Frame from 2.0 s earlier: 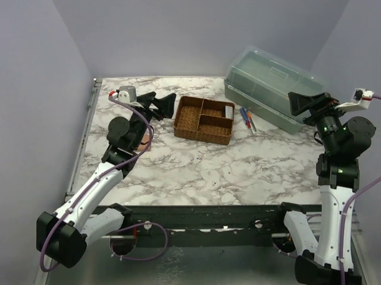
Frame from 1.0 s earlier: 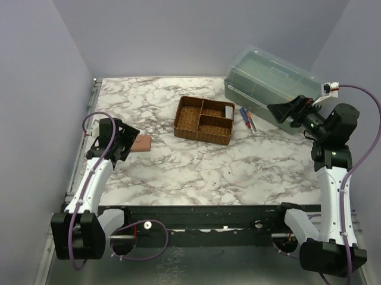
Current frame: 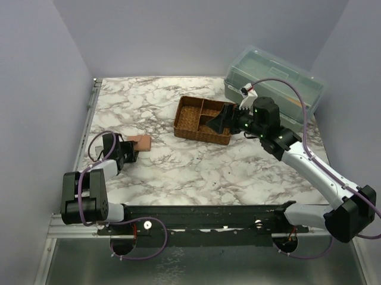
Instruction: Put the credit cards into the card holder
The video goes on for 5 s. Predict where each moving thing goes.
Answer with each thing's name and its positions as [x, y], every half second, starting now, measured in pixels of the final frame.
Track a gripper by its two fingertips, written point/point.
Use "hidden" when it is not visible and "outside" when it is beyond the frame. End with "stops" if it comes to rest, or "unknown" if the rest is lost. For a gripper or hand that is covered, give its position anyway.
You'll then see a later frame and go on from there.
tan leather card holder: [139, 143] [143, 141] [176, 155] [193, 164] [195, 166] stops
robot's left gripper: [137, 151]/[135, 143] [140, 145]/[141, 144] [176, 158]/[177, 157] [188, 164]/[188, 164] [189, 166]/[189, 166] stops
robot's right gripper: [207, 123]/[222, 122] [194, 131]/[210, 129] [189, 151]/[203, 147] [189, 167]/[201, 164] [193, 164]/[204, 161] [200, 161]/[202, 161] [210, 163]/[214, 163] [196, 163]/[201, 162] [197, 166]/[201, 165] [199, 165]/[201, 165] [207, 164]/[207, 164]

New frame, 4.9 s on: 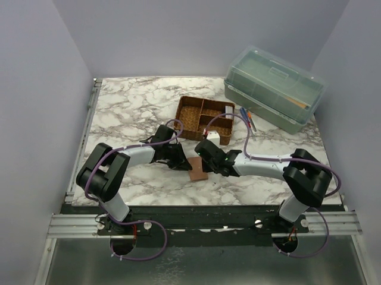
robot's left gripper: [191, 169]/[191, 168] [181, 169]/[192, 166] [180, 167]/[194, 163] [182, 164]/[197, 162] [181, 168]/[199, 167] [184, 168]/[202, 167] [186, 168]/[197, 167] [186, 168]/[197, 167] [189, 171]/[191, 171] stops
robot's right gripper: [205, 164]/[205, 164] [205, 162]/[205, 162] [202, 160]/[202, 160] [204, 160]/[204, 160] [205, 161]/[205, 161] [205, 161]/[205, 161] [208, 161]/[208, 161] [208, 161]/[208, 161] [221, 166]/[229, 166] [196, 164]/[207, 164] [204, 166]/[217, 166]

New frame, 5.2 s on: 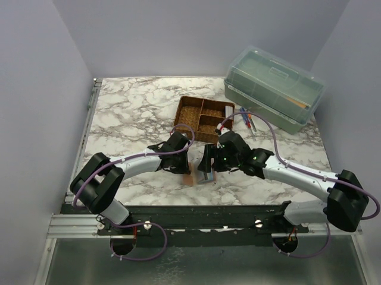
tan leather card holder: [198, 172] [198, 172] [198, 172] [198, 172] [198, 172] [199, 172] [199, 172] [199, 172] [199, 171] [202, 169] [207, 166]
robot's left gripper: [189, 173]/[190, 173] [189, 173]/[190, 173] [189, 173]/[190, 173] [189, 173]/[190, 173] [189, 173]/[190, 173] [189, 173]/[190, 173] [189, 173]/[190, 173] [189, 173]/[190, 173] [189, 173]/[190, 173] [185, 171]/[188, 171] [175, 167]/[185, 166]
robot's right gripper: [198, 167]/[210, 166] [199, 171]/[207, 170] [198, 172]/[210, 172] [198, 175]/[212, 175] [194, 173]/[204, 173] [189, 172]/[198, 172] [193, 172]/[201, 172] [190, 173]/[201, 173] [192, 174]/[198, 173] [196, 171]/[196, 171] [205, 172]/[205, 172]

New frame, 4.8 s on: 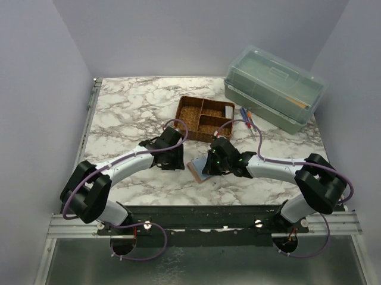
robot's left gripper: [175, 169]/[184, 168] [185, 165]/[193, 164] [187, 170]/[195, 168] [185, 168]/[193, 166] [174, 147]/[187, 144] [175, 142]/[190, 140] stops
robot's right gripper: [203, 172]/[203, 172] [203, 170]/[210, 169] [200, 172]/[212, 167] [197, 170]/[210, 167] [197, 138]/[211, 138] [215, 115]/[226, 116] [220, 108]/[231, 107] [222, 109]/[232, 108] [225, 110]/[231, 109] [228, 108]/[230, 108] [227, 106]/[227, 106]

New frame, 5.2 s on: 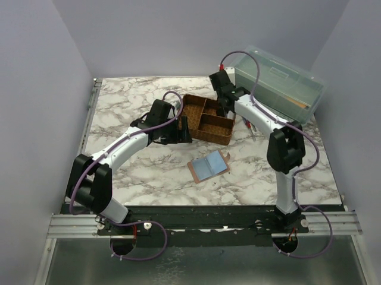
black credit card: [220, 112] [220, 112] [220, 112] [220, 112] hidden hidden hidden hidden hidden [231, 109] [228, 109]
robot's left gripper: [178, 142]/[191, 141] [187, 148]/[198, 147] [188, 148]/[199, 147] stops
robot's right gripper: [229, 101]/[229, 101] [228, 95]/[228, 95] [224, 110]/[233, 109] [221, 111]/[234, 109] [228, 110]/[234, 109] [228, 110]/[234, 109] [230, 110]/[236, 109] [233, 109]/[234, 109] [236, 105]/[236, 105] [235, 100]/[235, 100] [232, 97]/[232, 97]

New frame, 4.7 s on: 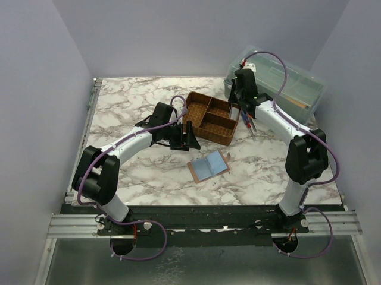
black credit card: [230, 107] [227, 110] [222, 120] [219, 125] [217, 127] [216, 129] [223, 136] [217, 164] [216, 167] [214, 169] [212, 169]
robot's left gripper: [190, 149]/[200, 147] [191, 150]/[201, 148] [199, 143]/[208, 138] [210, 129]/[213, 124] [214, 130]/[215, 129] [215, 128]/[215, 128] [207, 147]/[210, 144] [202, 173]/[204, 172] [199, 174]/[201, 174] [196, 172]/[198, 172] [192, 170]/[196, 170]
robot's right gripper: [233, 95]/[233, 95] [229, 102]/[229, 102] [227, 114]/[227, 114] [223, 116]/[223, 116] [222, 121]/[222, 121] [221, 130]/[221, 130] [227, 138]/[227, 138] [221, 163]/[221, 163] [218, 167]/[218, 167] stops

